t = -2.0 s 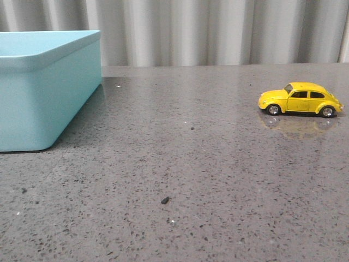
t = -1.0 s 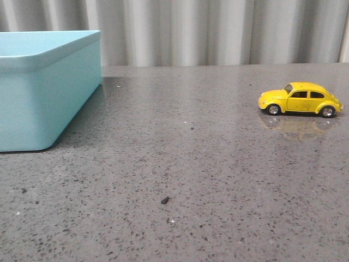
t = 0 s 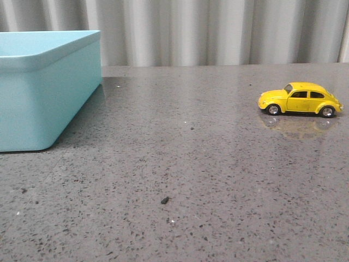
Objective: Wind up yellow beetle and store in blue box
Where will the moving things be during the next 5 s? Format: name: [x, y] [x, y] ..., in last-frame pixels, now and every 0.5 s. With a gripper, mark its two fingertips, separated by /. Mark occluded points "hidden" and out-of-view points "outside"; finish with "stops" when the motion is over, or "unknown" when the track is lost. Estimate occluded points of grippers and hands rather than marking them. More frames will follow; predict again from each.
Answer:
robot's right gripper: outside outside outside outside outside [317, 13]/[317, 13] [299, 49]/[299, 49] [285, 63]/[285, 63] [280, 79]/[280, 79] [279, 74]/[279, 74] [281, 73]/[281, 73]

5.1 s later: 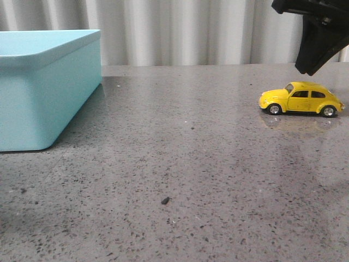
yellow toy beetle car: [301, 99] [296, 99] [304, 100] [339, 102] [318, 100] [204, 95] [132, 92] [128, 91] stops
robot's left gripper: outside outside outside outside outside outside outside outside outside outside/[132, 1] [130, 33]/[138, 44]
robot's right gripper: [280, 72]/[280, 72] [277, 82]/[277, 82] [282, 84]/[282, 84] [340, 90]/[340, 90] [336, 66]/[336, 66] outside outside outside outside outside outside

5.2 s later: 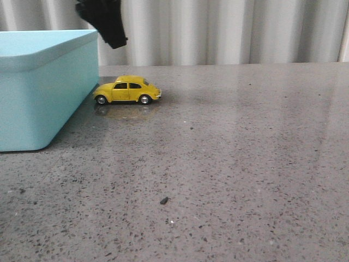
yellow toy beetle car: [128, 91] [128, 91] [128, 91] [128, 91] [127, 93] [140, 56] hidden [25, 17] hidden hidden hidden
robot's left gripper: [122, 31]/[126, 43] [118, 44]/[117, 56] [128, 64]/[128, 77] [132, 79]/[133, 93] [136, 84]/[137, 91] [144, 61]/[145, 67] outside outside [30, 70]/[42, 71] [28, 81]/[45, 83] [28, 43]/[48, 42]

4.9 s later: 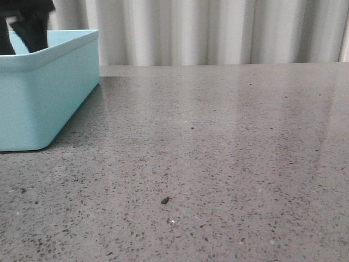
robot's left gripper: [32, 66]/[53, 65] outside outside outside outside outside outside outside outside outside outside

